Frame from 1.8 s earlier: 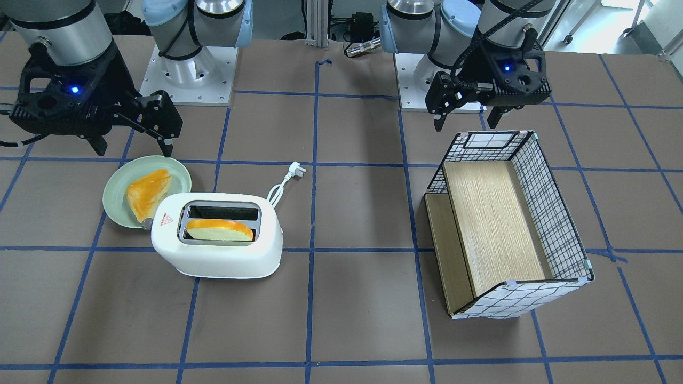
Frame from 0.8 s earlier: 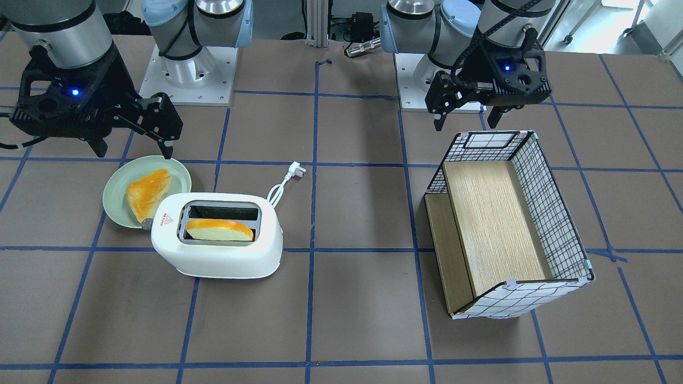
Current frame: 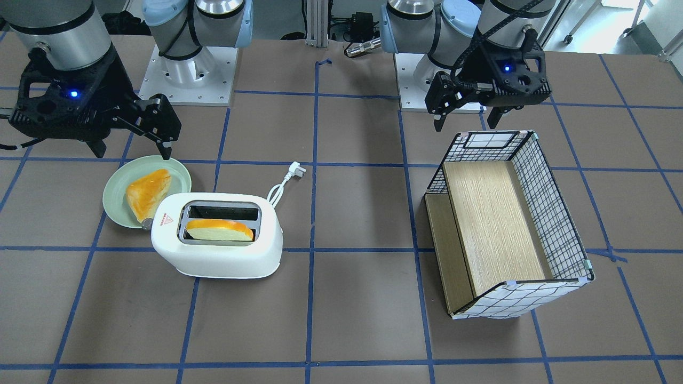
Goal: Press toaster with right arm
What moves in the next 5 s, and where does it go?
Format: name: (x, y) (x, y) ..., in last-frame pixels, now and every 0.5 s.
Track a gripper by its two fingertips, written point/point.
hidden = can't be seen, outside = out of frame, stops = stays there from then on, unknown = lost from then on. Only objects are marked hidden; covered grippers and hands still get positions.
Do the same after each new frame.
robot's right gripper: (166, 156)/(105, 154) (138, 161)/(74, 161) (86, 178)/(23, 182) (80, 206)/(30, 216) (102, 209)/(69, 219) (107, 192)/(100, 194) (125, 185)/(125, 185) (118, 200)/(118, 200) (122, 217)/(122, 217) (128, 233)/(128, 233) (135, 229)/(135, 229)

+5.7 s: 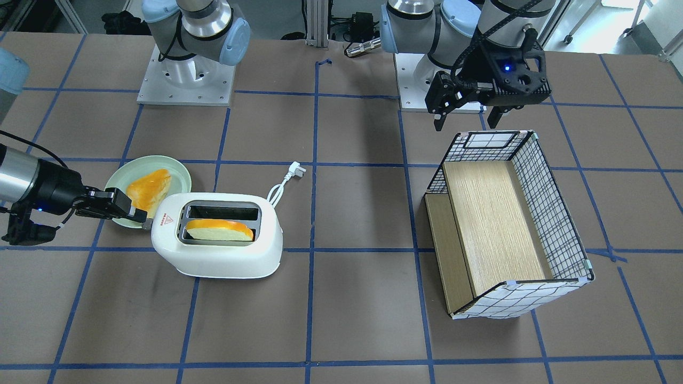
robot's right gripper: (145, 218)/(145, 218) (152, 218)/(152, 218) (153, 221)/(152, 221) (150, 230)/(150, 230) (153, 231)/(152, 231) (155, 232)/(155, 232) (157, 235)/(157, 235) (136, 229)/(136, 229) (102, 201)/(102, 201) (61, 157)/(61, 157) (102, 148)/(102, 148)

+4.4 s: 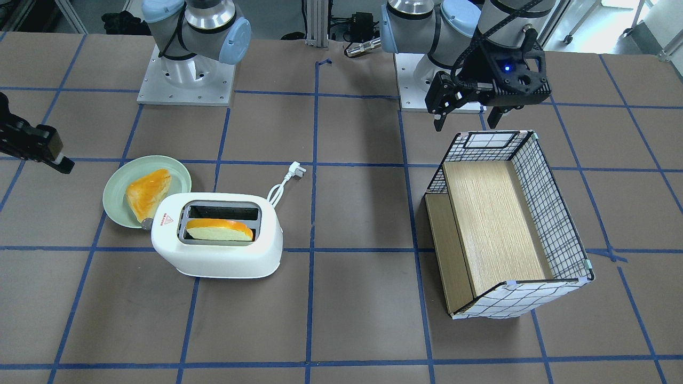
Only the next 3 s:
robot's right gripper: (66, 165)/(66, 165) (89, 148)/(89, 148) (135, 153)/(130, 152) (162, 154)/(118, 148) (169, 152)/(109, 148) stops

